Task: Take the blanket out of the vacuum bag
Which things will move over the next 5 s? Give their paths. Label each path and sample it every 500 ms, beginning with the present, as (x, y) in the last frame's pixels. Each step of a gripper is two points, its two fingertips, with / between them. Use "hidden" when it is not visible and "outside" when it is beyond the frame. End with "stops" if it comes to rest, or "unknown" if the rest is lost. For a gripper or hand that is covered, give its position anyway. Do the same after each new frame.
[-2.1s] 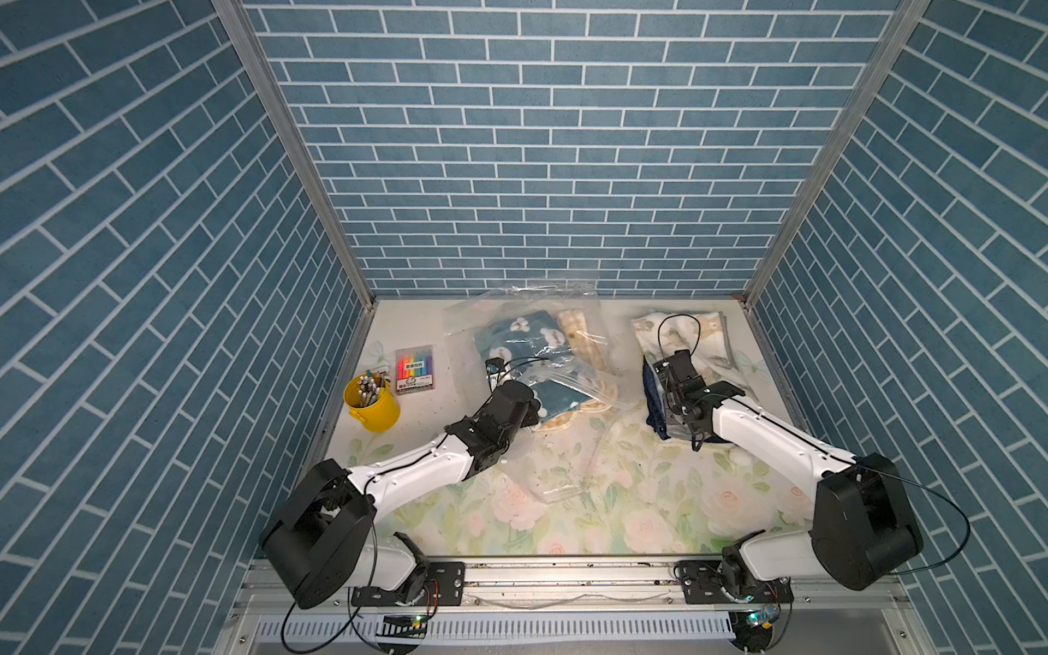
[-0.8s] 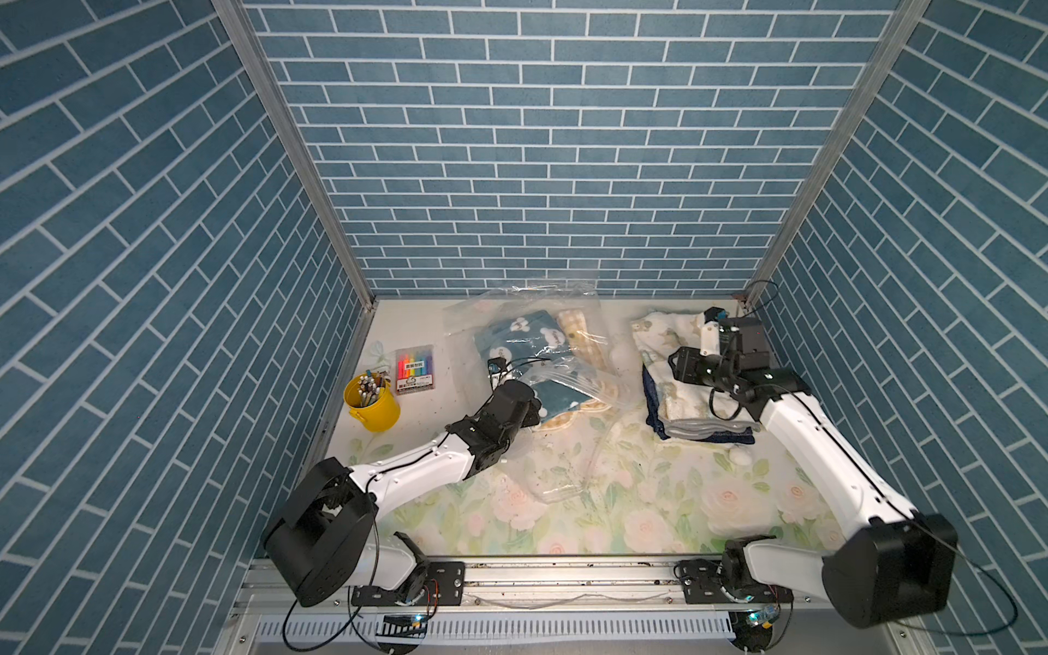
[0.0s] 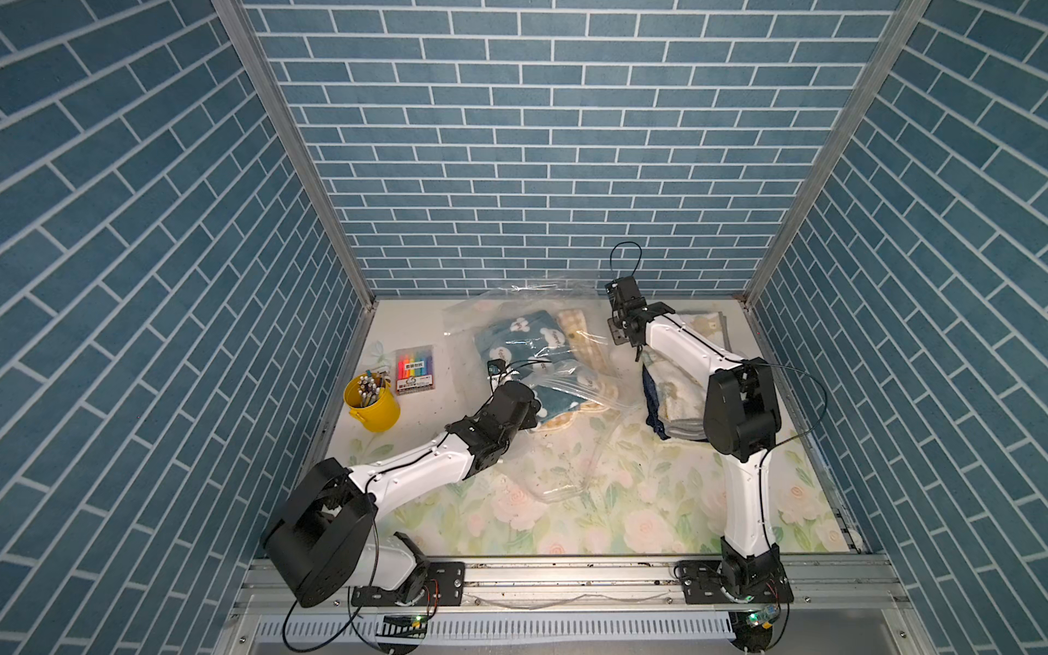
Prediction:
right gripper: (614, 337)/(622, 341) (618, 343)/(626, 345) (636, 334)/(641, 335) (650, 318)/(655, 318) (647, 311)/(652, 311) (643, 332)/(649, 336) (643, 365)/(646, 378) (655, 384)/(659, 397) (660, 403)/(665, 416) (644, 417)/(650, 428) (613, 430)/(616, 435)

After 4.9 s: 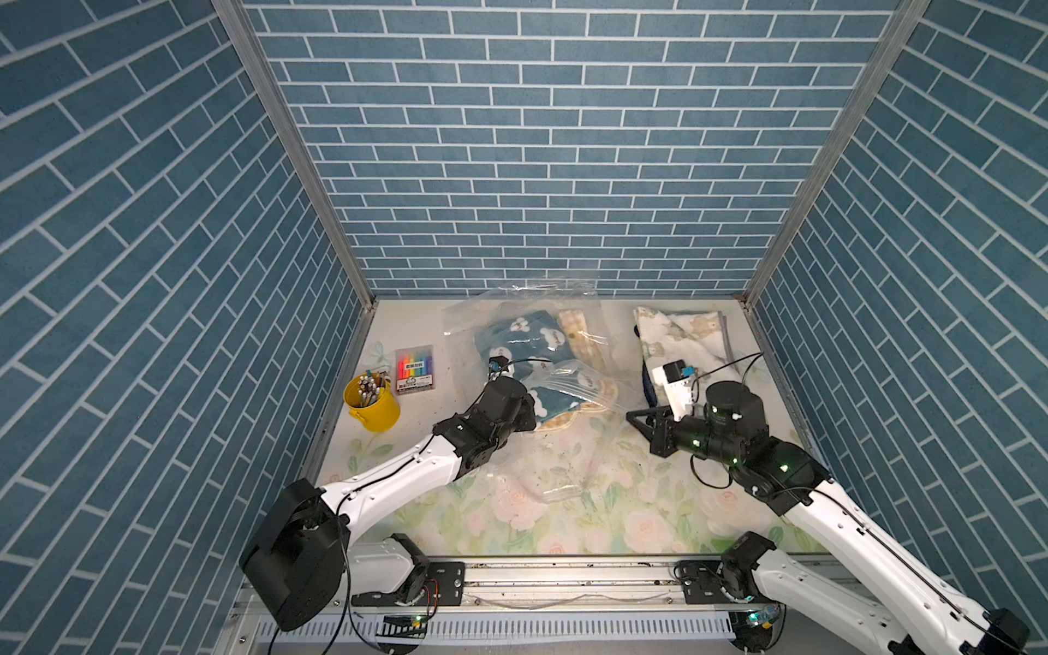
left gripper: (534, 401)/(537, 406) (547, 399)/(551, 404) (555, 404)/(558, 409) stops
right gripper: (626, 414)/(629, 419) (578, 472)/(581, 477) (568, 446)/(571, 452) (564, 419)/(567, 426) (560, 414)/(563, 421) (557, 411)/(562, 420) (552, 402)/(559, 412) stops

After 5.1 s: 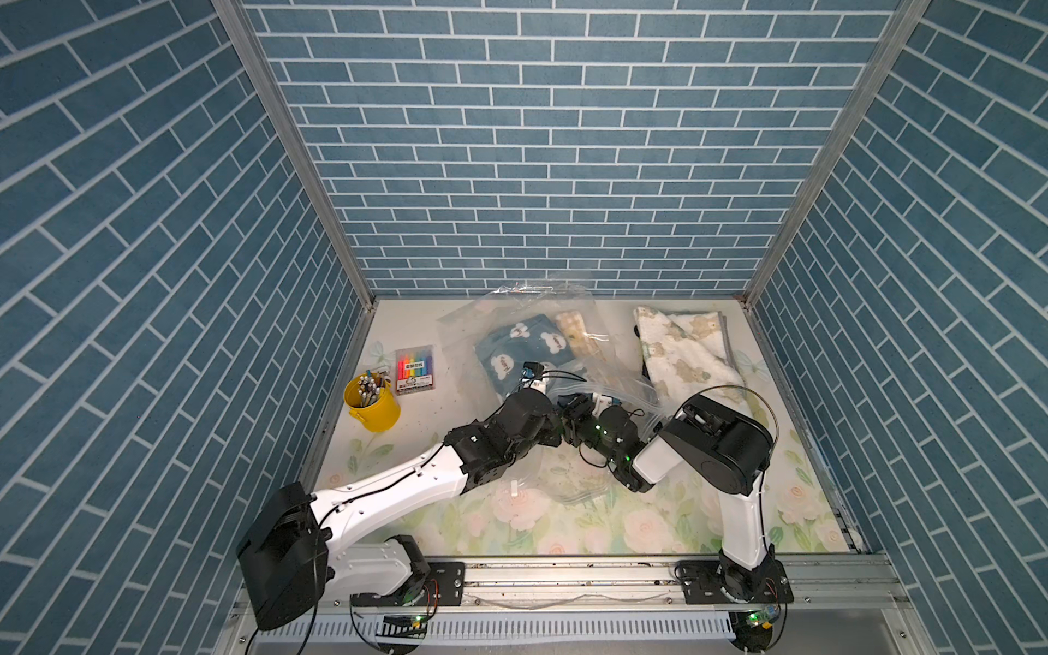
teal blanket with white bears: (537, 365) (536, 364) (535, 364) (546, 378) (566, 399) (594, 420) (614, 415) (647, 353) (696, 276) (705, 299) (704, 329)
right gripper: (555, 398)/(555, 414) (555, 398)/(552, 413) (555, 400)/(553, 406) (565, 401)/(564, 406) (574, 401)/(572, 404) (593, 414)/(590, 418) (620, 396)/(616, 400) (668, 319)/(663, 323) (719, 240)/(714, 244) (729, 253)/(725, 257) (717, 328)/(714, 331)

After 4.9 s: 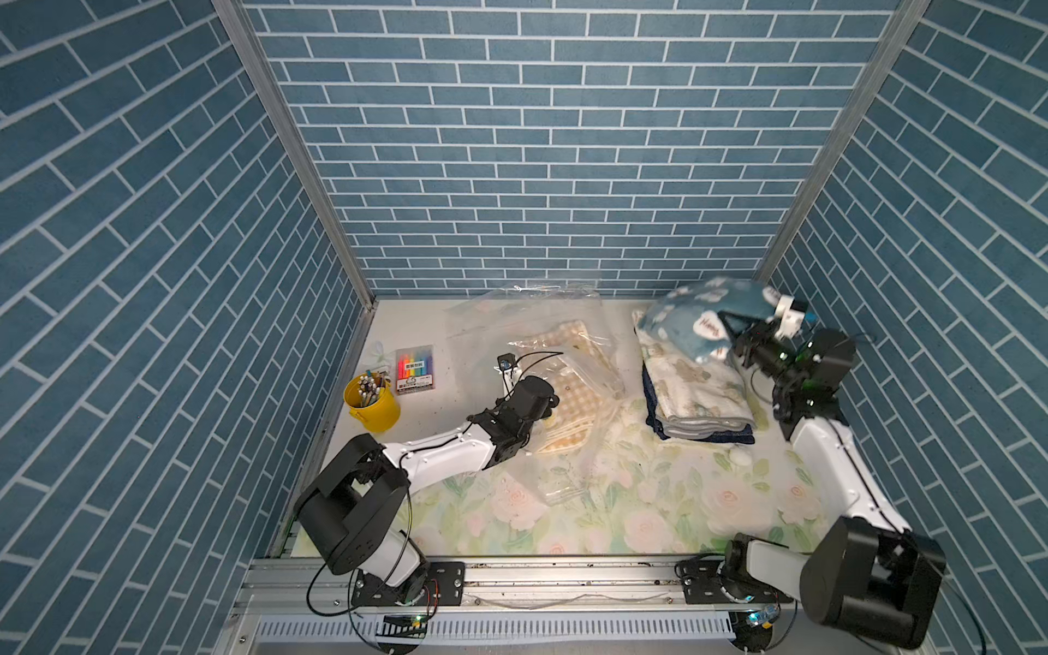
teal blanket with white bears: (709, 318) (686, 375) stops
left gripper: (555, 398)/(558, 403) (542, 411)/(545, 416) (534, 419)/(537, 424) stops
right gripper: (722, 311)/(719, 314) (696, 395)/(693, 400) (686, 424)/(691, 445) (711, 362)/(716, 378) (692, 409)/(694, 417) (683, 353)/(687, 368) (630, 324)/(633, 338) (634, 351)/(642, 354) (654, 329)/(660, 333) (656, 333)/(660, 341) (654, 345)/(656, 355)

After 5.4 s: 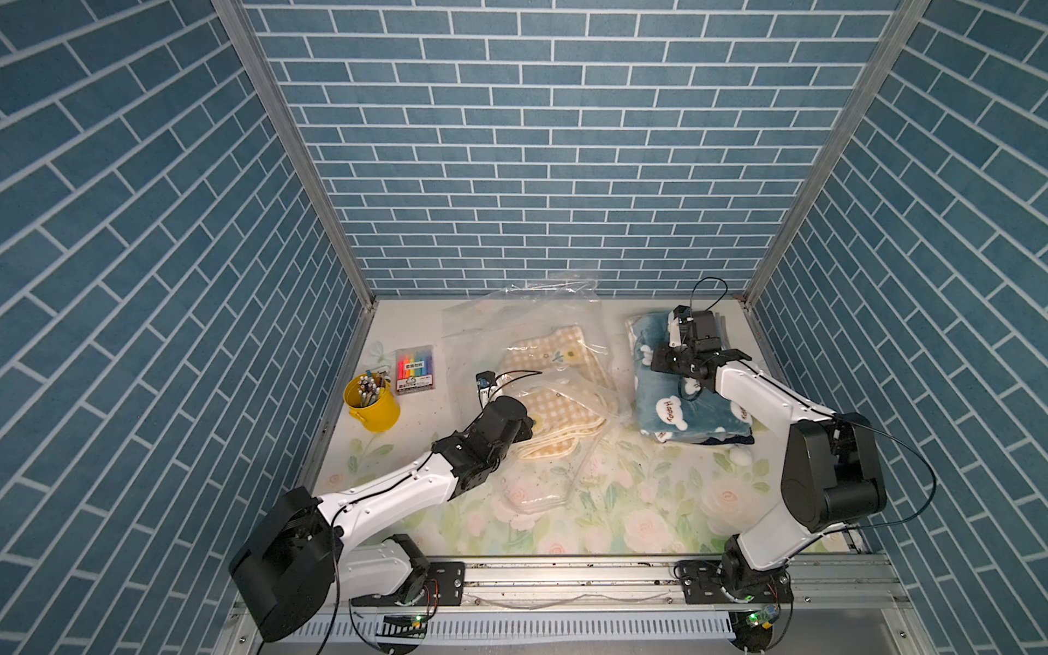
yellow checkered blanket: (557, 391) (557, 391) (557, 391) (557, 389) (551, 379) (548, 373) (550, 373) (550, 373) (549, 373) (547, 372) (552, 384)
left gripper: (529, 421)/(532, 426) (525, 424)/(528, 429) (528, 421)/(531, 426) (532, 413)/(535, 418) (526, 415)/(530, 420) (530, 411)/(533, 416) (539, 403)/(542, 408) stops
right gripper: (652, 354)/(653, 367) (628, 395)/(630, 403) (583, 454)/(585, 460) (554, 469)/(557, 476) (554, 439)/(557, 447) (558, 420)/(559, 427) (560, 417)/(565, 428) (557, 418)/(565, 435) (554, 412)/(561, 428) (551, 405)/(557, 422) (550, 412)/(551, 421)

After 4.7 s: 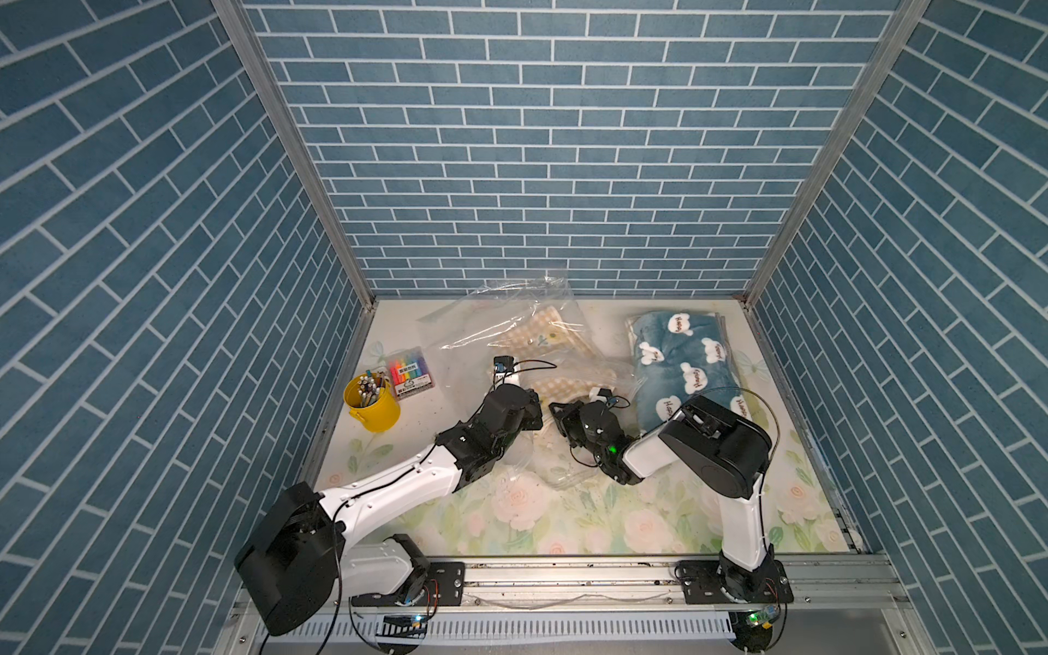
yellow checkered blanket: (547, 372) (556, 392) (561, 404) (562, 404) (564, 418) (575, 425) (596, 405) (644, 317) (702, 307) (707, 315) (699, 309)
right gripper: (550, 403)/(555, 419) (550, 418)/(549, 422) (558, 428)/(561, 438) (560, 427)/(562, 436) (563, 422)/(560, 426) (578, 417)/(574, 420) (595, 364)/(590, 367) (662, 260)/(657, 263) (721, 253)/(716, 256) (726, 290)/(721, 294) (717, 331)/(712, 334)

